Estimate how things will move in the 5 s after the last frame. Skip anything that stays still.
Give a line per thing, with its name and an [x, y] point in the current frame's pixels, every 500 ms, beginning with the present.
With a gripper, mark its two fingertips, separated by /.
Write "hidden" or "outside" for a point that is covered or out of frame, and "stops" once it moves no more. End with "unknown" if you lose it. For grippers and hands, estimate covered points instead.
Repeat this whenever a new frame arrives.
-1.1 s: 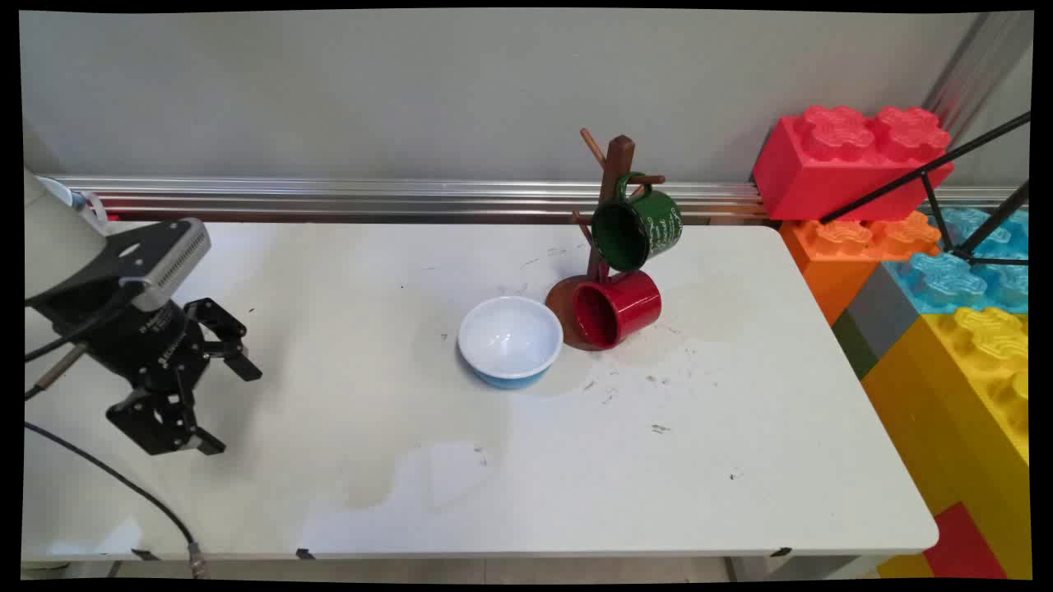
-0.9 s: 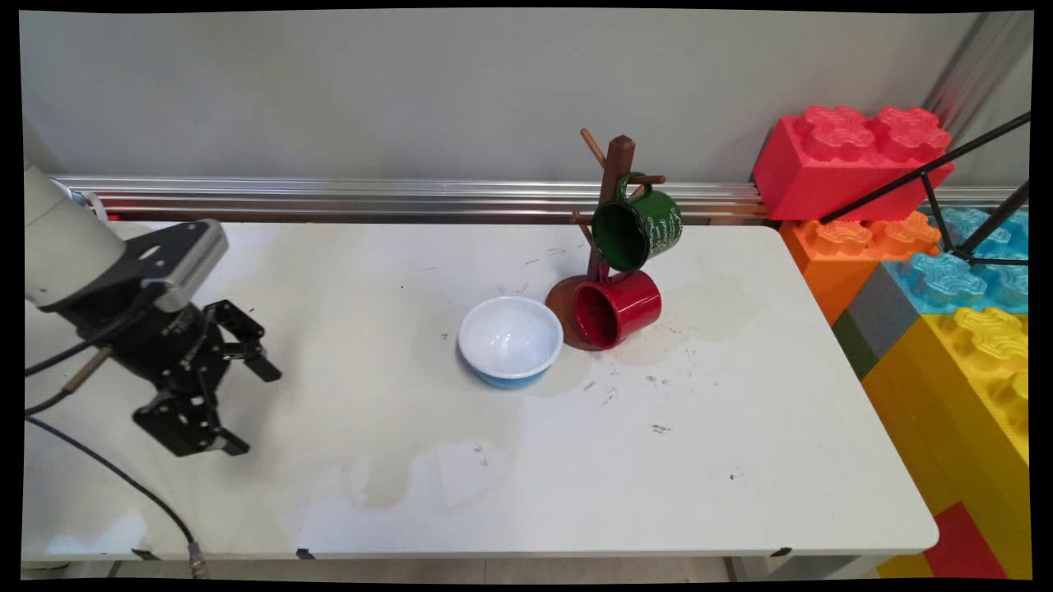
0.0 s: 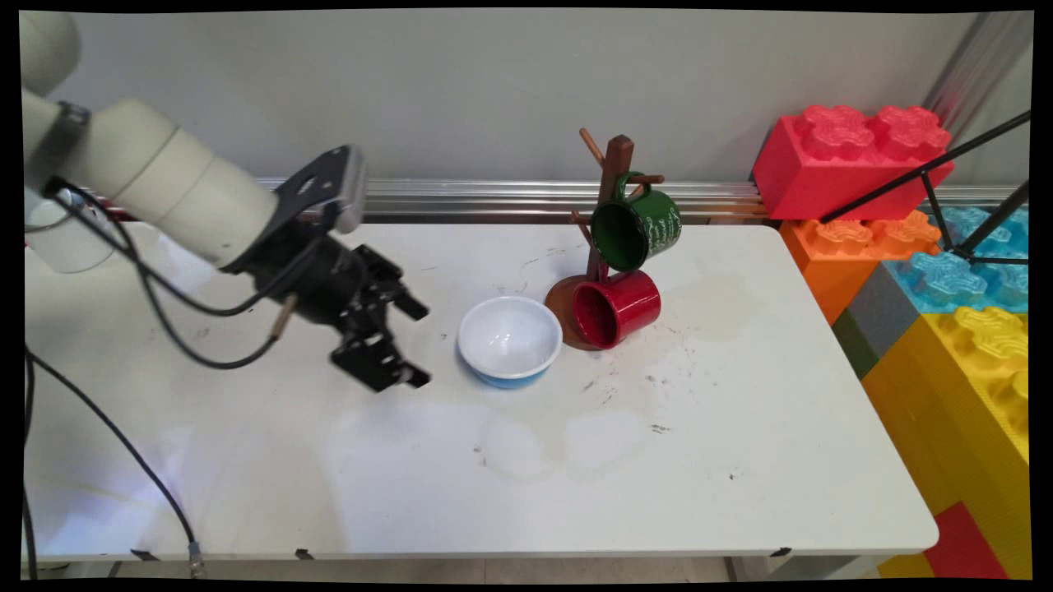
black robot gripper: [426, 380]/[426, 312] [514, 342]/[494, 282] [589, 312]/[550, 260] [622, 296]/[577, 244] [654, 279]/[604, 229] [681, 265]/[627, 216] [696, 256]/[641, 208] [699, 249]/[649, 206] [681, 241]/[644, 209] [673, 231]/[644, 207] [682, 222]/[656, 200]

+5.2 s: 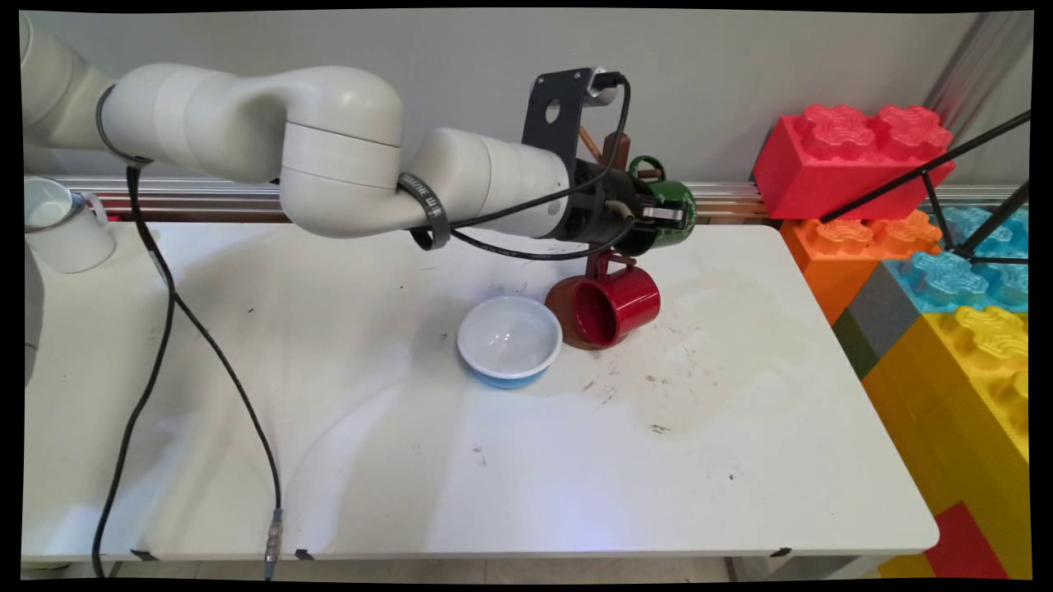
green mug: [652, 212] [673, 217] [694, 222] [702, 248] [701, 288] [699, 328] [683, 374] [655, 401] [629, 410] [616, 419] [611, 426]
black robot gripper: [686, 219]/[661, 197] [705, 221]/[682, 200] [723, 224]/[703, 203] [731, 253]/[713, 229] [731, 298]/[716, 272] [732, 344]/[719, 314] [723, 398]/[709, 362] [687, 435]/[683, 392] [654, 446]/[659, 402] [638, 454]/[648, 410] [631, 459]/[644, 416]

